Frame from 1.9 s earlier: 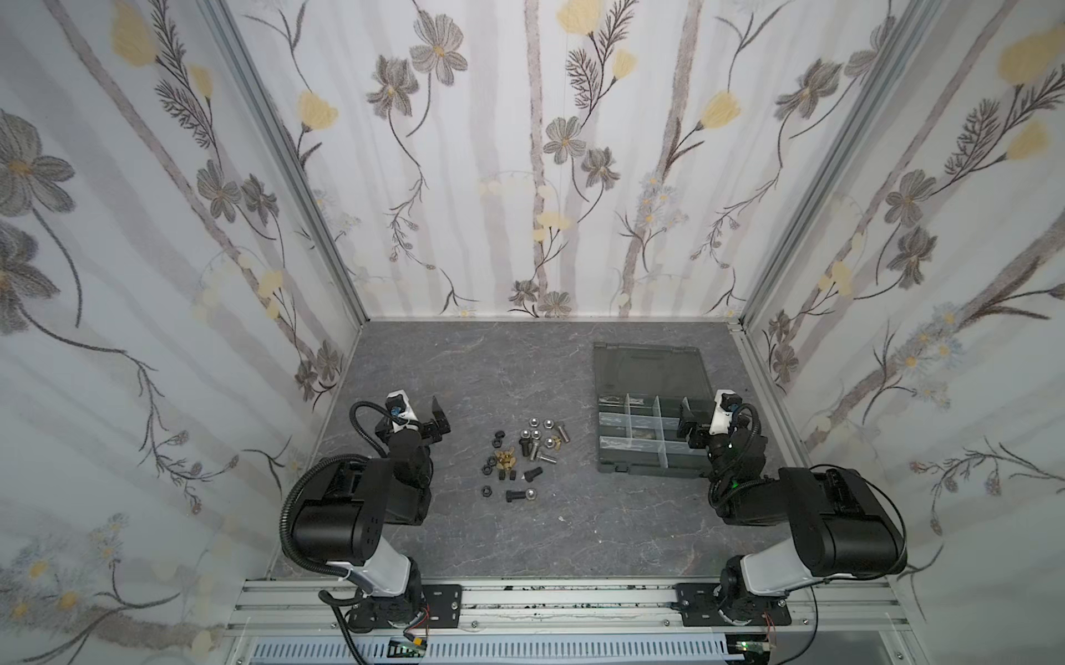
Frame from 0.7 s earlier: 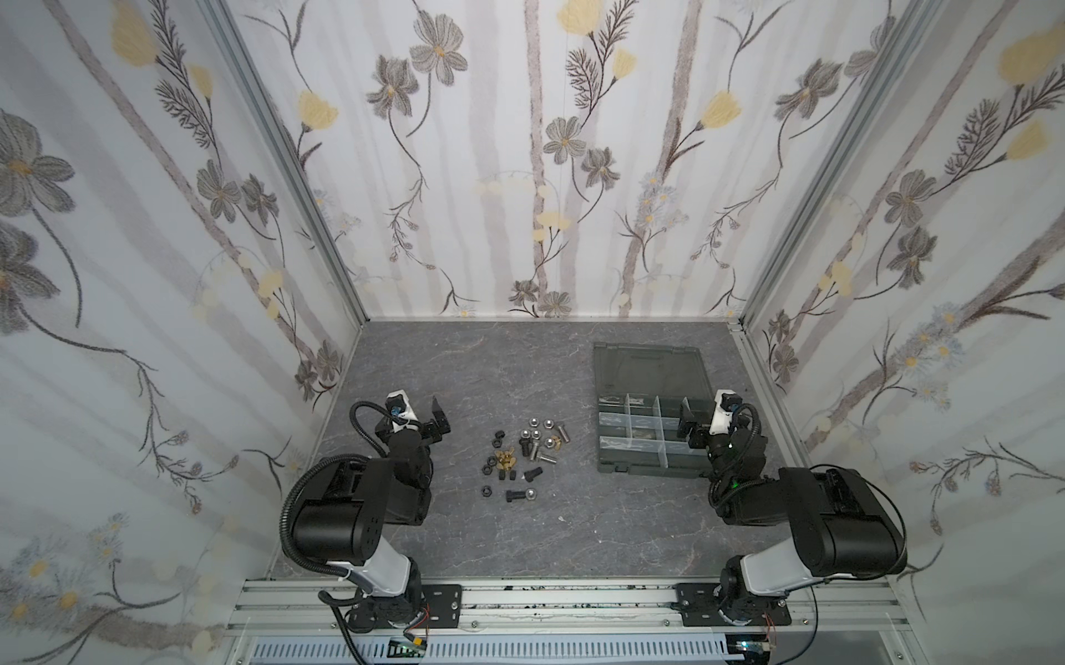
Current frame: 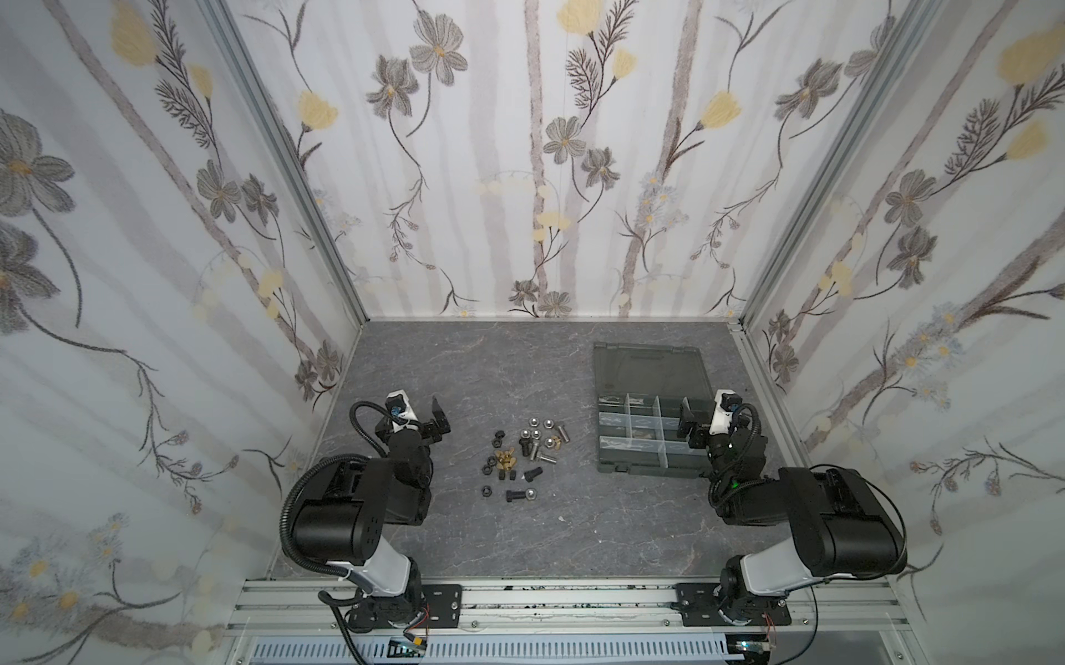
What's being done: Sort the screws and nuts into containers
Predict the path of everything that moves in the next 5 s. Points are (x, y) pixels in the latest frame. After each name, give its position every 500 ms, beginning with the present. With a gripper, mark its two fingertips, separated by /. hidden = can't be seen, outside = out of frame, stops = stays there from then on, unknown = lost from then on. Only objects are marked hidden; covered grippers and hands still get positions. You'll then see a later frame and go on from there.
left gripper: (404, 399)/(434, 396) (390, 359)/(423, 355) (376, 319)/(412, 314) (416, 319)/(444, 318) (453, 339)/(475, 337) (489, 369)/(516, 369) (499, 390)/(528, 387) (504, 407)/(534, 405) (504, 412)/(535, 410) stops
right gripper: (684, 397)/(712, 399) (657, 372)/(683, 376) (631, 347)/(655, 352) (559, 396)/(571, 386) (555, 432)/(564, 422) (557, 437)/(564, 431) (559, 425)/(565, 420) (575, 398)/(582, 393) (599, 415)/(606, 410) (609, 437)/(616, 432) (615, 444)/(621, 439)

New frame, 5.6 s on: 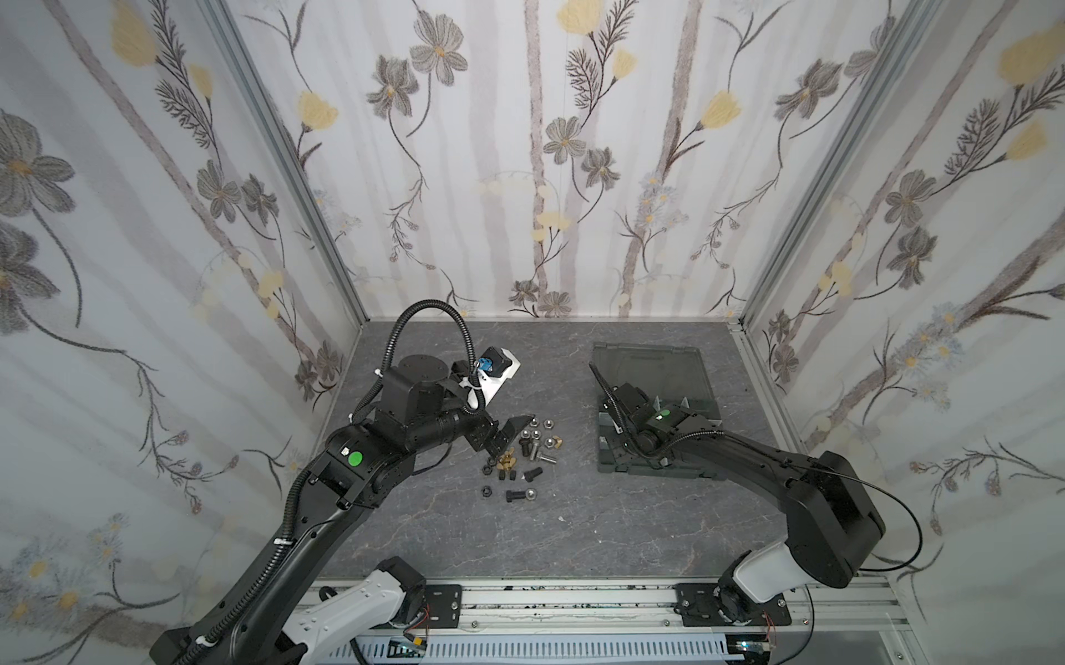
right gripper: (621, 452)/(627, 447) (635, 452)/(641, 447) (640, 452)/(647, 447) (641, 452)/(651, 446) (619, 442)/(627, 434) (551, 456)/(562, 449) (542, 465)/(554, 459) (541, 470)/(548, 465) (556, 454)/(562, 449) (624, 454)/(631, 449) (629, 460)/(635, 455)

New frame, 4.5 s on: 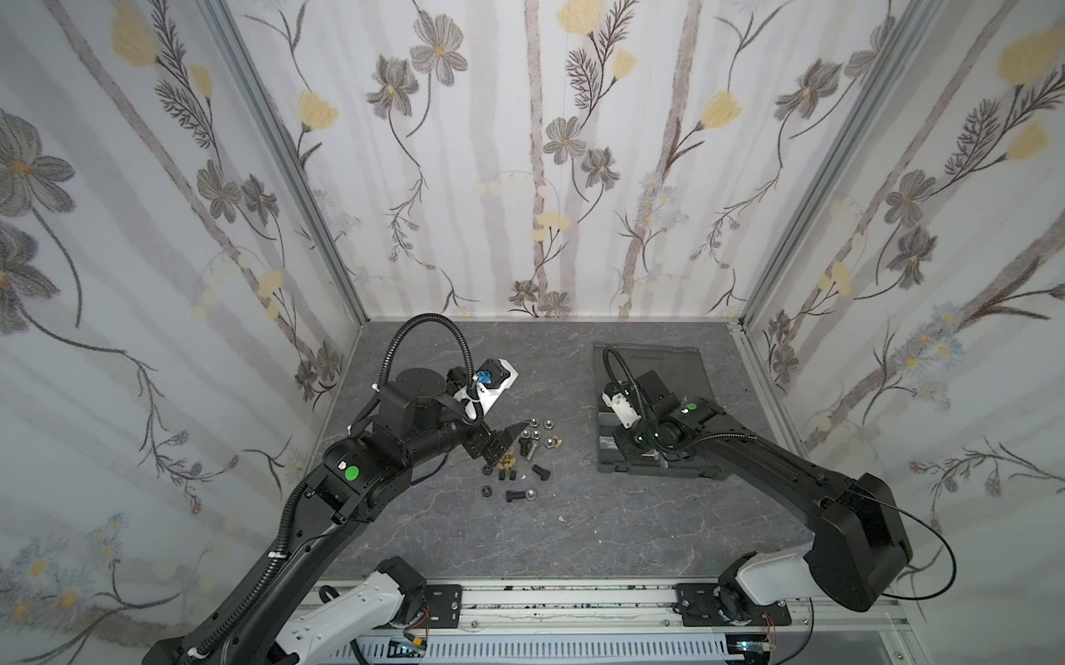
left gripper: (501, 424)/(531, 421) (500, 424)/(530, 422) (498, 425)/(528, 423) (495, 426)/(525, 423) (493, 427)/(523, 424) stops
right gripper: (624, 454)/(631, 449) (629, 460)/(635, 455) (611, 458)/(619, 454) (579, 452)/(589, 449) (547, 445)/(559, 443) (534, 448)/(547, 446) (526, 454)/(539, 451) (526, 454)/(536, 452) (526, 451)/(532, 451) (553, 446)/(560, 444) (613, 438)/(619, 435)

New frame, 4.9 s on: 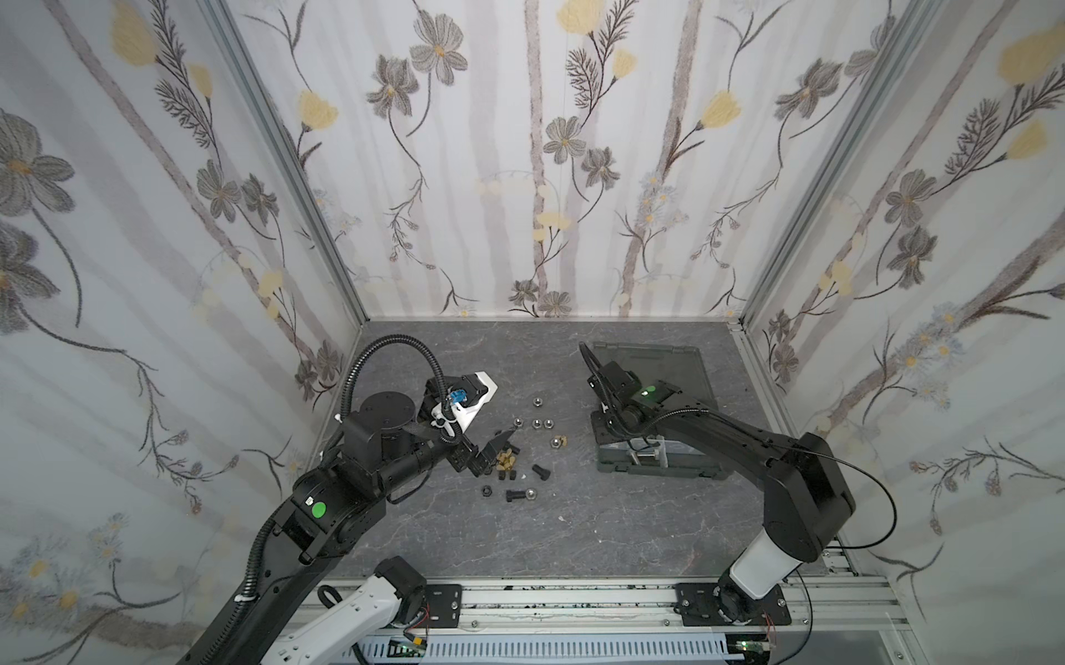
right gripper: (611, 436)/(617, 432) (620, 448)/(628, 445) (621, 444)/(630, 440) (589, 429)/(599, 425) (550, 433)/(562, 428) (543, 431)/(554, 426) (543, 430)/(553, 425) (544, 430)/(552, 425) (548, 432)/(555, 427) (555, 426)/(562, 422) (583, 427)/(590, 424)

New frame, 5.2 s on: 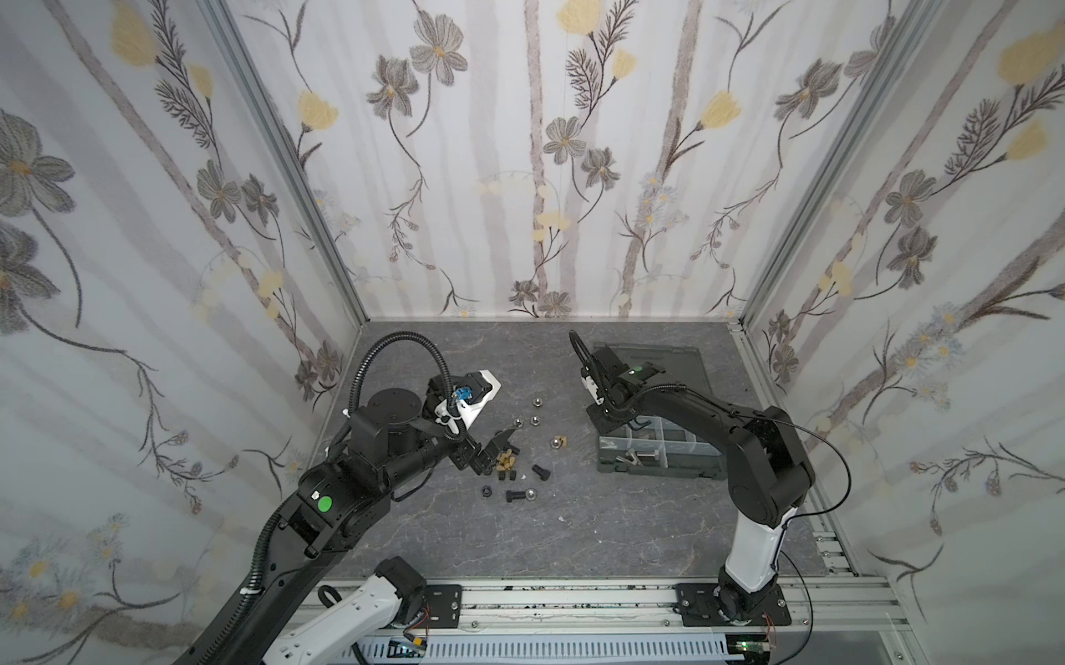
right gripper: (599, 431)/(606, 427) (603, 433)/(611, 430) (585, 424)/(595, 419) (537, 417)/(547, 412) (528, 424)/(540, 419) (530, 427)/(540, 422) (531, 427)/(538, 422) (539, 427)/(546, 422) (571, 427)/(578, 424) (597, 428)/(605, 424) (593, 426)/(603, 421)

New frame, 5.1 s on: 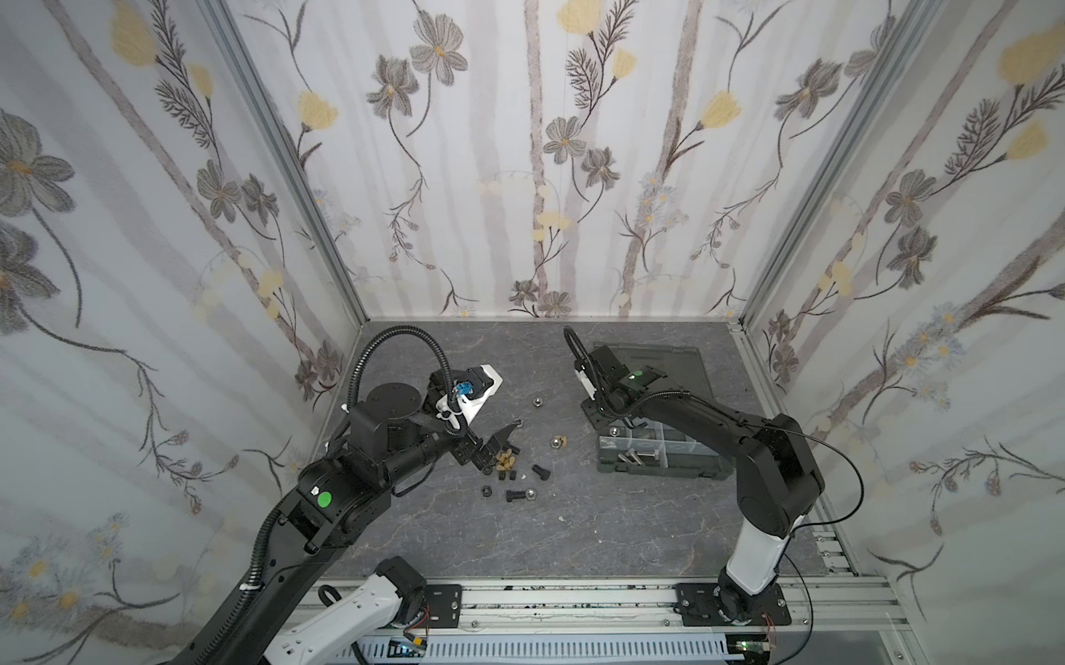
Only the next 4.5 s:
silver nut: (538, 402) hidden hidden hidden hidden hidden hidden hidden hidden (609, 431)
right gripper: (592, 426)/(602, 421) (550, 416)/(561, 411) (534, 409)/(545, 404) (534, 409)/(544, 404) (534, 409)/(542, 404) (553, 412)/(560, 407) (585, 416)/(592, 412) (605, 426)/(612, 422) (605, 431)/(613, 427) (567, 418)/(577, 413)

